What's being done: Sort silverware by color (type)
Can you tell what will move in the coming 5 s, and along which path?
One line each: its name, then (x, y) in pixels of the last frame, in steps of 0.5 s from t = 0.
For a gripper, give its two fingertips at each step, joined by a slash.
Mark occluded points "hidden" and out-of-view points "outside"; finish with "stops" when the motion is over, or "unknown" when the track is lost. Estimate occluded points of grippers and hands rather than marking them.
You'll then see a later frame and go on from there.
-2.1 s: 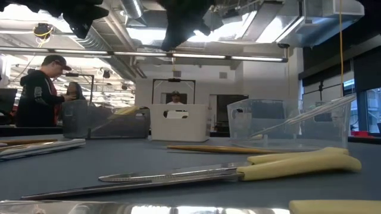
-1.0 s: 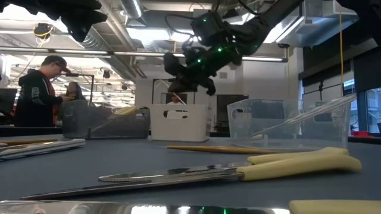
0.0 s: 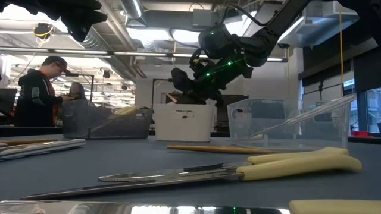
robot's left gripper: (106, 17)/(101, 7) (106, 17)/(101, 7) (106, 18)/(101, 7) (95, 22)/(92, 7) (25, 73)/(32, 61) outside/(5, 96) outside outside outside/(3, 135) outside outside

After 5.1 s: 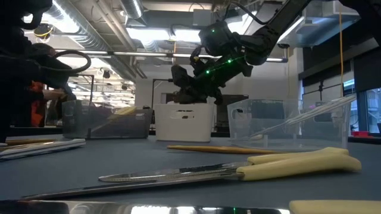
gold utensil: (18, 142) (19, 133) (23, 111) (48, 51) (102, 63) (156, 75) (187, 93) (185, 110) (185, 115) stops
robot's left gripper: outside outside outside (114, 37)/(115, 35) (166, 24)/(166, 22) (178, 49)/(178, 48) (180, 78)/(181, 77) (179, 96)/(181, 95) (178, 98)/(180, 97) (180, 99)/(182, 97) (180, 100)/(184, 97)
robot's right gripper: (176, 100)/(180, 102) (172, 64)/(175, 67) (190, 39)/(193, 42) (200, 40)/(203, 43) (199, 40)/(201, 42) (206, 37)/(208, 40) stops

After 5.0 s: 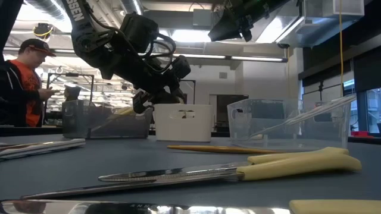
robot's left gripper: (180, 100)/(184, 97) (179, 101)/(185, 96) (183, 89)/(188, 84) (193, 60)/(196, 55) (180, 39)/(182, 33) (167, 51)/(169, 46) (166, 53)/(168, 48) stops
robot's right gripper: (209, 37)/(211, 40) (209, 38)/(211, 40) (210, 40)/(213, 42) (218, 45)/(221, 46) (230, 50)/(234, 52) (238, 66)/(242, 68) (239, 70)/(243, 72) (250, 91)/(254, 92) (247, 108)/(252, 109) (252, 122)/(257, 123) (250, 130)/(255, 132)

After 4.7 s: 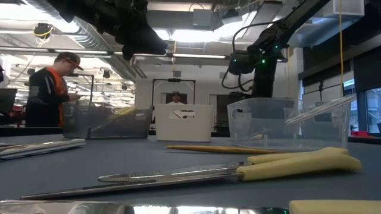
yellow-handled knife: (257, 137) (257, 137) (257, 137) (257, 137) (257, 137) (255, 137) (253, 137) (239, 124) (225, 108) (207, 79) (195, 59)
robot's left gripper: (165, 52)/(166, 47) (164, 53)/(166, 48) (164, 53)/(166, 48) (164, 53)/(165, 48) (164, 53)/(165, 48) (163, 55)/(164, 50) (157, 47)/(158, 42) (142, 35)/(142, 29) (124, 24)/(123, 17) (119, 14)/(118, 8) (126, 17)/(127, 10)
robot's right gripper: (253, 125)/(259, 126) (246, 130)/(251, 131) (246, 131)/(251, 132) (248, 140)/(254, 141) (249, 141)/(254, 142) (251, 142)/(252, 142) (251, 139)/(251, 139) (237, 125)/(237, 125) (228, 114)/(228, 114) (207, 74)/(208, 75) (187, 49)/(188, 49)

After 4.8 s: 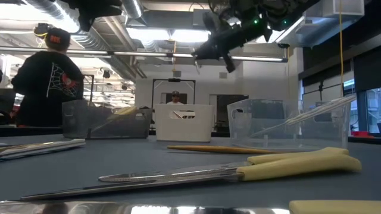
yellow-handled knife: (196, 61) (194, 57) (192, 54) (190, 51) (190, 51) (189, 51) (188, 52) (181, 55) (180, 58) (179, 62) (167, 56)
robot's left gripper: (122, 12)/(122, 5) (137, 26)/(139, 19) (164, 27)/(167, 20) (177, 38)/(180, 31) (177, 39)/(180, 32) (177, 39)/(180, 32) (177, 39)/(180, 32) (177, 41)/(180, 34) (178, 39)/(179, 35) (178, 39)/(179, 36) (174, 33)/(175, 29)
robot's right gripper: (193, 56)/(193, 56) (185, 44)/(186, 44) (183, 39)/(184, 39) (187, 46)/(187, 46) (186, 47)/(186, 48) (185, 46)/(185, 47) (185, 46)/(185, 47) (177, 48)/(178, 48) (177, 48)/(178, 49) (176, 47)/(179, 51) (174, 28)/(179, 38)

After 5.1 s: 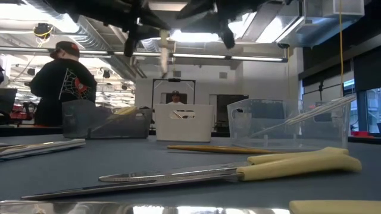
yellow-handled knife: (164, 54) (138, 61) (112, 82) (95, 99) (90, 107) (89, 110) (97, 118) stops
robot's left gripper: (169, 34)/(170, 30) (145, 38)/(146, 35) (129, 62)/(130, 60) (118, 76)/(119, 74) (114, 89)/(116, 87) (112, 91)/(115, 90) (112, 92)/(116, 89) (111, 92)/(117, 88) (115, 90)/(120, 86) (130, 67)/(132, 60) (136, 22)/(134, 9)
robot's right gripper: (176, 20)/(181, 30) (181, 17)/(185, 28) (181, 18)/(185, 28) (181, 19)/(186, 29) (181, 19)/(186, 29) (181, 19)/(186, 29) (181, 19)/(186, 29) (184, 25)/(188, 34) (185, 9)/(187, 22) outside/(189, 0) outside

